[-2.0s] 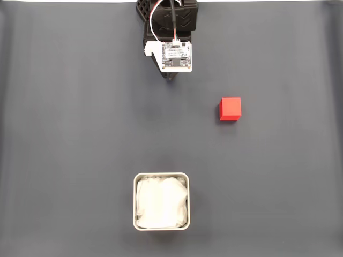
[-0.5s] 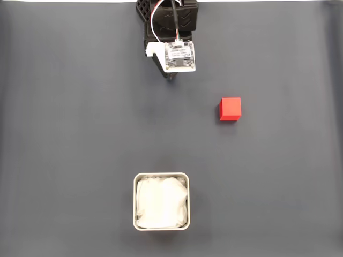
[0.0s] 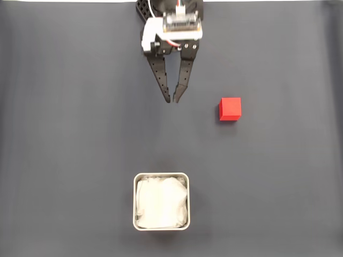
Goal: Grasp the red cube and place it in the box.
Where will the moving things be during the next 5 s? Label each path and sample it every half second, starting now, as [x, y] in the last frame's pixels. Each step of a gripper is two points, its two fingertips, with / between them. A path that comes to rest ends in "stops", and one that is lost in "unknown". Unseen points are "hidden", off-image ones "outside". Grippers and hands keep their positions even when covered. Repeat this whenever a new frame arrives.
black robot gripper: [169, 102]/[176, 102] [170, 105]/[177, 105] [186, 102]/[193, 101] [205, 97]/[213, 96] [220, 93]/[235, 89] [223, 93]/[248, 84] [223, 97]/[256, 82] [222, 101]/[257, 83] [221, 105]/[257, 87] [220, 107]/[256, 90] [218, 109]/[253, 93]

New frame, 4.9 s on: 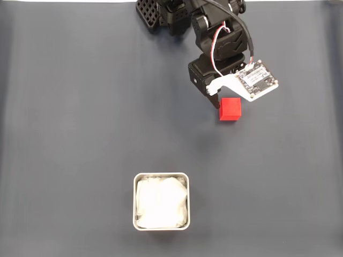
red cube: [230, 109] [230, 109] [232, 110] [235, 110] [240, 109] [242, 109] [242, 109] [242, 109] [240, 111] [240, 120] [236, 136]
black robot gripper: [218, 109]/[253, 92] [219, 112]/[253, 95] [222, 112]/[256, 95] [226, 113]/[259, 94] [233, 114]/[265, 92] [234, 114]/[263, 95] [234, 114]/[255, 101] [234, 114]/[253, 103] [232, 115]/[251, 105] [230, 124]/[251, 114] [223, 138]/[249, 130]

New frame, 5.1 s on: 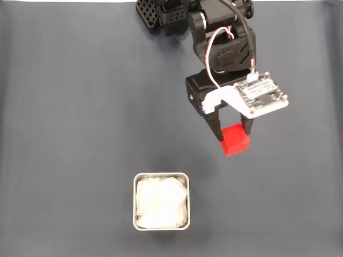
red cube: [235, 140] [220, 158] [200, 179] [178, 189] [167, 194] [159, 197] [173, 193] [159, 202] stops
black robot gripper: [221, 141]/[248, 134] [205, 157]/[235, 154] [184, 176]/[216, 177] [162, 186]/[194, 190] [152, 191]/[183, 196] [145, 194]/[175, 199] [146, 195]/[207, 193] [146, 194]/[228, 183] [146, 196]/[227, 185] [149, 188]/[213, 181] [163, 141]/[171, 142]

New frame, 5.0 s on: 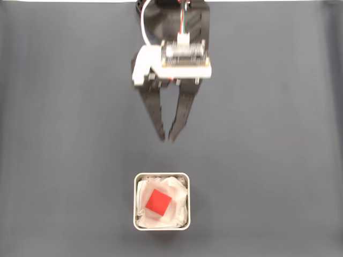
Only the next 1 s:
black robot gripper: [163, 141]/[171, 142] [165, 101]/[171, 101] [164, 78]/[169, 80]

